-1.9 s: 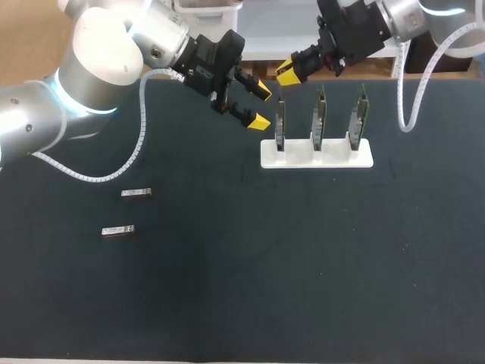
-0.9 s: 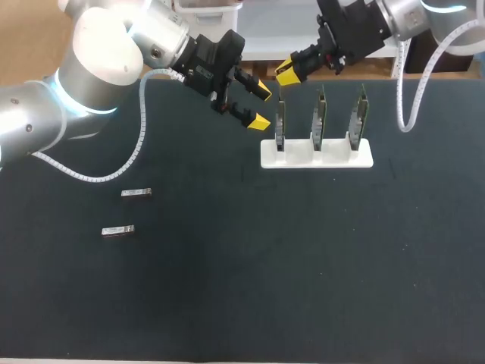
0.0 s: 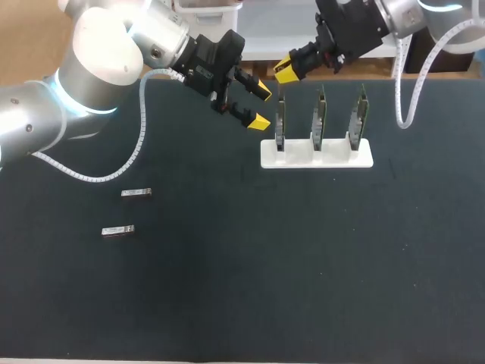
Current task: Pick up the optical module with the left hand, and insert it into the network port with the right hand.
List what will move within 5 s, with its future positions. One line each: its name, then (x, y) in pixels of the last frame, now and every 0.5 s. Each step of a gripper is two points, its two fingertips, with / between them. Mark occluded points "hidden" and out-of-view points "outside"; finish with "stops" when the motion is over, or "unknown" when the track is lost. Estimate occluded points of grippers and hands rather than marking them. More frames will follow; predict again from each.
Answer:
robot's right gripper: (278, 78)/(277, 74) (279, 77)/(279, 73) (278, 79)/(277, 75) (278, 80)/(277, 76) (278, 79)/(277, 75) (278, 81)/(277, 76) (278, 79)/(277, 75) (278, 81)/(277, 76) (277, 81)/(277, 77) (278, 86)/(277, 82) (279, 89)/(278, 84)

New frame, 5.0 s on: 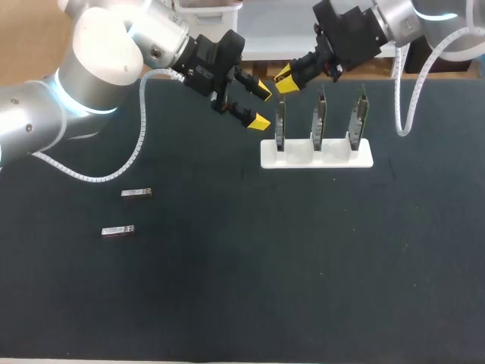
small silver optical module: (281, 91) (281, 93) (281, 93) (281, 97) (282, 99) (282, 102) stops
robot's right gripper: (279, 89)/(278, 84) (281, 93)/(277, 72) (278, 90)/(277, 81) (275, 90)/(275, 89) (277, 89)/(277, 89) (277, 90)/(277, 90) (276, 92)/(276, 92) (277, 85)/(277, 85) (278, 89)/(278, 89) stops

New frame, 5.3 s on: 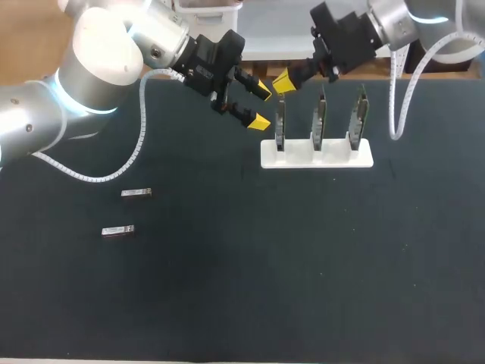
robot's left gripper: (268, 98)/(266, 125) (268, 98)/(266, 125) (268, 98)/(266, 125) (268, 98)/(266, 125) (268, 98)/(266, 125) (268, 98)/(266, 125) (268, 98)/(266, 125) (268, 98)/(266, 125) (268, 98)/(266, 125) (250, 92)/(247, 121) (184, 106)/(180, 138)
robot's right gripper: (276, 89)/(276, 89) (286, 67)/(286, 67) (319, 71)/(319, 71) (340, 82)/(340, 82) (344, 88)/(344, 88) (343, 89)/(343, 89) (342, 89)/(342, 89) (345, 97)/(339, 83) (346, 102)/(338, 79) stops

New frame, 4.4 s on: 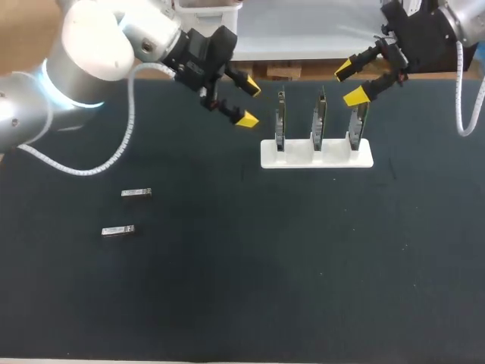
small silver optical module: (136, 193) (136, 193) (136, 193) (136, 193) (136, 193) (136, 193) (136, 193) (138, 194) (141, 199) (155, 133) (203, 29)
robot's left gripper: (257, 94)/(255, 122) (199, 102)/(195, 133) (147, 129)/(141, 163) (128, 158)/(121, 194) (123, 174)/(119, 208) (125, 180)/(123, 213) (128, 183)/(126, 216) (128, 189)/(127, 213) (129, 201)/(129, 206) (146, 150)/(147, 154) (189, 32)/(190, 36)

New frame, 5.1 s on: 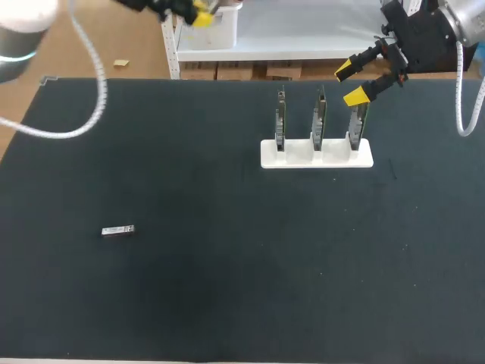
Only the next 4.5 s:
small silver optical module: (214, 6) (277, 13) (307, 24) (316, 39) (322, 51) (331, 58) (332, 62) (330, 64) stops
robot's left gripper: (210, 16)/(212, 20) (291, 20)/(291, 25) (307, 38)/(307, 42) (315, 52)/(316, 56) (321, 63)/(321, 67) (329, 70)/(330, 74) (330, 74)/(331, 78) (328, 75)/(329, 80) (326, 77)/(327, 82) (326, 78)/(327, 82)

